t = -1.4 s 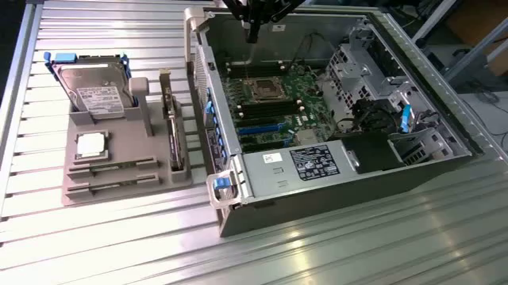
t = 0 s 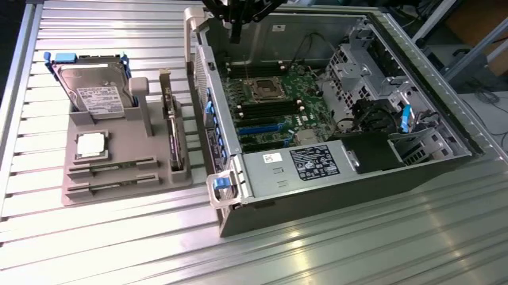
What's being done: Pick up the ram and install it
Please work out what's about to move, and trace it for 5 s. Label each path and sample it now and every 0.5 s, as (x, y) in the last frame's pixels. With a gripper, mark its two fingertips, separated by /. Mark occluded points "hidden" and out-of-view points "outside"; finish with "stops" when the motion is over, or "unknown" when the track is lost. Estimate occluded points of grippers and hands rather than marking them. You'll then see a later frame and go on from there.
gripper: (236, 33)/(236, 33) (230, 33)/(230, 33) (228, 33)/(227, 33) (226, 33)/(225, 33) (223, 33)/(223, 33) (219, 33)/(219, 33) (217, 33)/(216, 33) (215, 33)/(214, 33) (211, 33)/(211, 33) (208, 33)/(207, 33) (205, 34)/(205, 33)

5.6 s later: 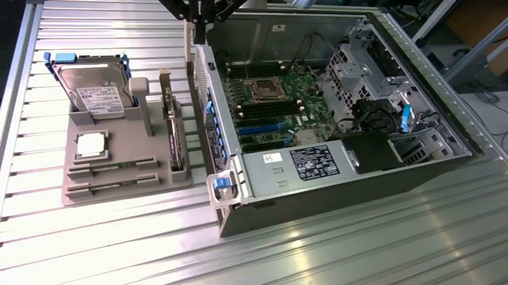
gripper: (202, 34)/(201, 34) (199, 34)/(198, 34) (196, 34)/(196, 34) (194, 34)/(194, 34) (192, 34)/(192, 34) (189, 34)/(189, 34) (185, 34)/(185, 34) (180, 34)/(180, 34) (178, 34)/(177, 34) (175, 34)/(175, 34) (172, 34)/(172, 34)

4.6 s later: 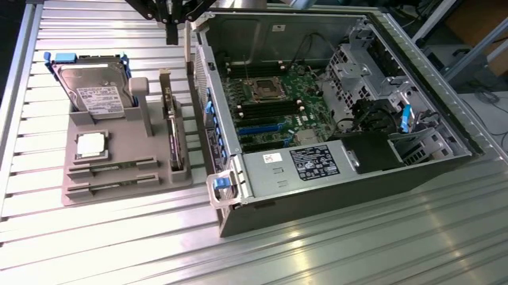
gripper: (174, 34)/(174, 34) (171, 34)/(171, 34) (167, 34)/(167, 34) (163, 34)/(163, 34) (158, 34)/(158, 34) (153, 34)/(152, 34) (149, 34)/(149, 34) (146, 34)/(146, 34) (143, 34)/(142, 34) (140, 34)/(140, 34) (138, 34)/(137, 34)

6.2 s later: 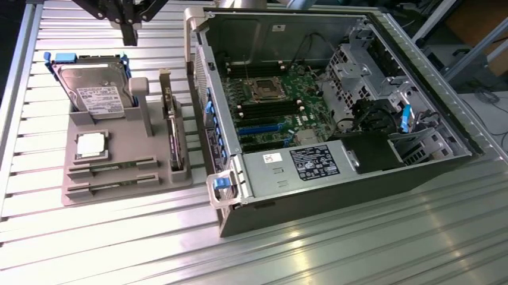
gripper: (132, 35)/(131, 35) (128, 35)/(127, 35) (124, 35)/(124, 35) (121, 35)/(120, 35) (117, 35)/(116, 35) (113, 35)/(112, 35) (107, 35)/(107, 35) (101, 35)/(101, 35) (99, 35)/(99, 35) (99, 39)/(99, 39) (99, 43)/(99, 43)

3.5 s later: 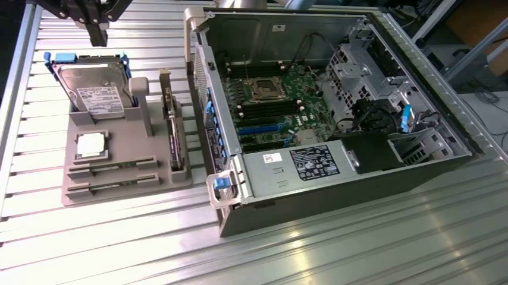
gripper: (101, 35)/(101, 35) (99, 35)/(99, 35) (99, 39)/(99, 39) (99, 43)/(99, 43) (99, 46)/(99, 46) (99, 48)/(99, 48) (99, 51)/(99, 51) (99, 53)/(99, 53) (99, 56)/(99, 56) (99, 58)/(99, 58) (99, 60)/(99, 60)

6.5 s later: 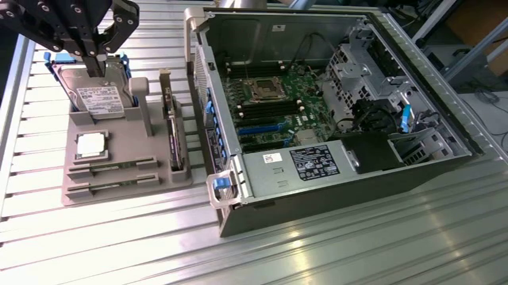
gripper: (99, 67)/(99, 67) (99, 68)/(99, 68) (99, 71)/(99, 71) (99, 73)/(99, 73) (99, 76)/(99, 76) (99, 82)/(99, 82) (99, 88)/(99, 88) stops

